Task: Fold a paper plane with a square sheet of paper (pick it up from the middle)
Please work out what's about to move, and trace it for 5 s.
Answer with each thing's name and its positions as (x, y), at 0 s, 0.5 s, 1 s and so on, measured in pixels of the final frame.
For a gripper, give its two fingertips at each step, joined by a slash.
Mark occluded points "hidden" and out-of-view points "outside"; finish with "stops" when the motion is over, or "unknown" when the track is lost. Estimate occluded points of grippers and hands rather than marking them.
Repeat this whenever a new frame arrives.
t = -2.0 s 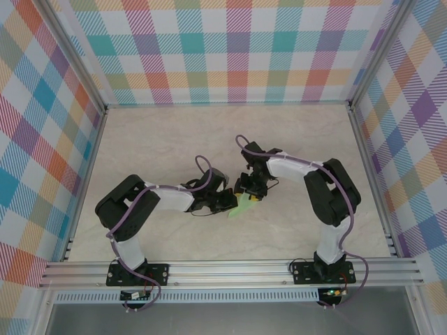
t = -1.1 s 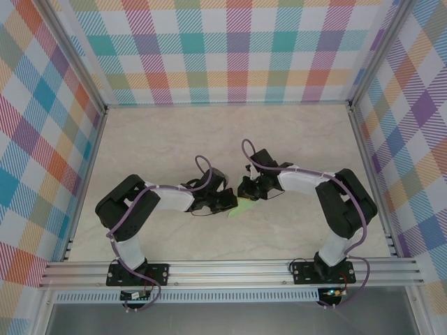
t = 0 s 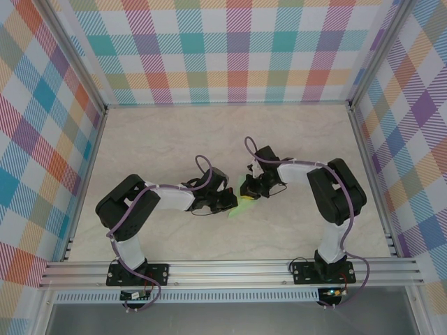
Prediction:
robot's right gripper: (241, 196)/(242, 196) (251, 183)/(251, 183) (245, 181)/(246, 182) (242, 192)/(243, 192) (250, 183)/(250, 183) (260, 171)/(261, 172) (242, 185)/(243, 185) (241, 195)/(242, 196) stops

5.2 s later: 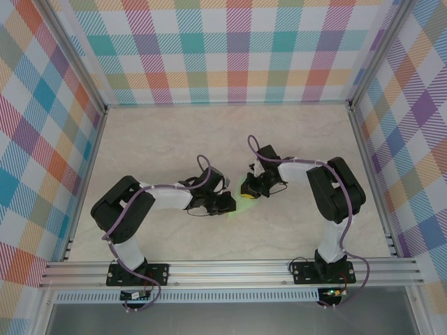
robot's left gripper: (234, 210)/(235, 210) (233, 212)/(234, 212) (232, 214)/(233, 214) (229, 216)/(230, 216) (229, 217)/(229, 217) (229, 209)/(229, 209) (233, 209)/(233, 209) (233, 209)/(233, 209) (232, 210)/(232, 210) (231, 210)/(231, 210) (226, 209)/(233, 207)
robot's right gripper: (241, 196)/(242, 196) (241, 196)/(242, 196) (240, 196)/(241, 196) (240, 196)/(241, 196) (240, 196)/(241, 196) (240, 196)/(241, 196) (240, 195)/(241, 196) (236, 200)/(237, 201) (242, 193)/(243, 193) (258, 172)/(259, 173) (258, 171)/(265, 175)

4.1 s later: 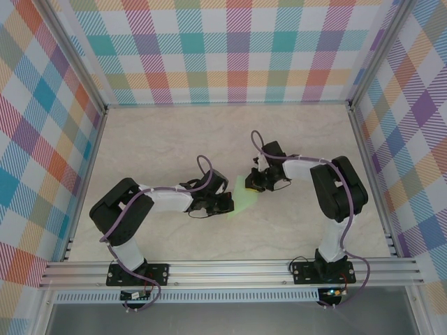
light green folded paper: (244, 195) (243, 196) (241, 197) (240, 198) (240, 198) (239, 192) (237, 180) (234, 171) (232, 170) (230, 173) hidden
robot's left gripper: (232, 210)/(232, 210) (231, 211)/(231, 211) (225, 203)/(233, 201) (218, 196)/(228, 193) (213, 198)/(225, 193) (205, 200)/(220, 191) (205, 190)/(220, 180) (219, 187)/(229, 177) (227, 179)/(231, 173) (227, 178)/(228, 178) (217, 175)/(218, 174)
robot's right gripper: (246, 188)/(247, 188) (261, 170)/(263, 170) (255, 177)/(263, 181) (244, 188)/(251, 192) (236, 189)/(242, 192) (236, 191)/(237, 192) (238, 174)/(238, 174) (233, 167)/(233, 168) (231, 166)/(231, 166) (232, 165)/(234, 168) (251, 171)/(266, 178)

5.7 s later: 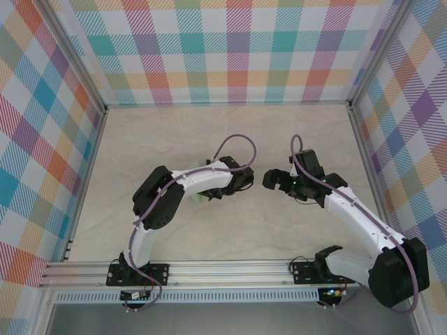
light green folded paper: (200, 181) (206, 185) (207, 186) (208, 188) (211, 191) (217, 191) (224, 192) (227, 194) stops
robot's left gripper: (196, 186)/(198, 187) (205, 185)/(222, 187) (169, 182)/(190, 174) (153, 201)/(174, 188) (155, 202)/(176, 189) (162, 201)/(182, 188) (175, 199)/(193, 186) (191, 202)/(206, 192) (212, 200)/(222, 193) (217, 200)/(225, 194) (219, 199)/(226, 194)
robot's right gripper: (266, 181)/(288, 189) (266, 183)/(287, 190) (217, 186)/(230, 186) (200, 193)/(208, 194) (205, 202)/(213, 201) (223, 204)/(231, 203) (224, 196)/(232, 197) (229, 196)/(236, 198) (233, 197)/(238, 199) stops

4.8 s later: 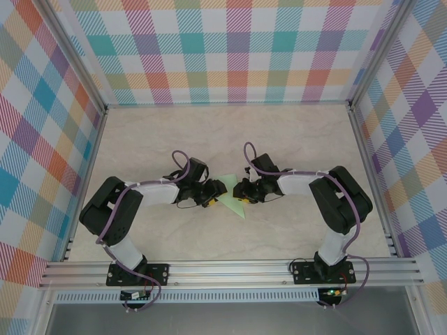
robot's left gripper: (218, 200)/(226, 193) (224, 195)/(225, 193) (223, 193)/(224, 193) (224, 191)/(225, 190) (225, 190)/(225, 189) (222, 191)/(225, 189) (198, 181)/(208, 172) (206, 189)/(216, 181) (218, 190)/(226, 185) (224, 191)/(229, 187) (225, 190)/(229, 187)
robot's right gripper: (234, 196)/(239, 198) (233, 193)/(242, 196) (233, 192)/(249, 187) (229, 206)/(239, 195) (228, 202)/(234, 194) (230, 196)/(231, 194) stops

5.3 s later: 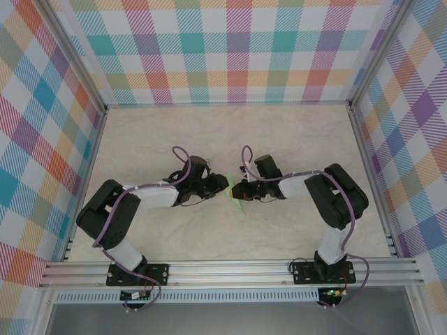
robot's left gripper: (225, 188)/(229, 185) (225, 188)/(229, 186) (225, 189)/(229, 187) (226, 191)/(228, 189) (226, 192)/(227, 191) (227, 192)/(227, 192) (227, 192)/(227, 192) (228, 191)/(229, 190) (234, 193)/(236, 192) (232, 197)/(233, 196) (231, 198)/(232, 198)
robot's right gripper: (230, 195)/(231, 195) (230, 196)/(230, 196) (231, 196)/(231, 196) (230, 196)/(231, 197) (230, 196)/(231, 196) (231, 196)/(233, 198) (235, 201)/(237, 202) (236, 204)/(237, 204) stops

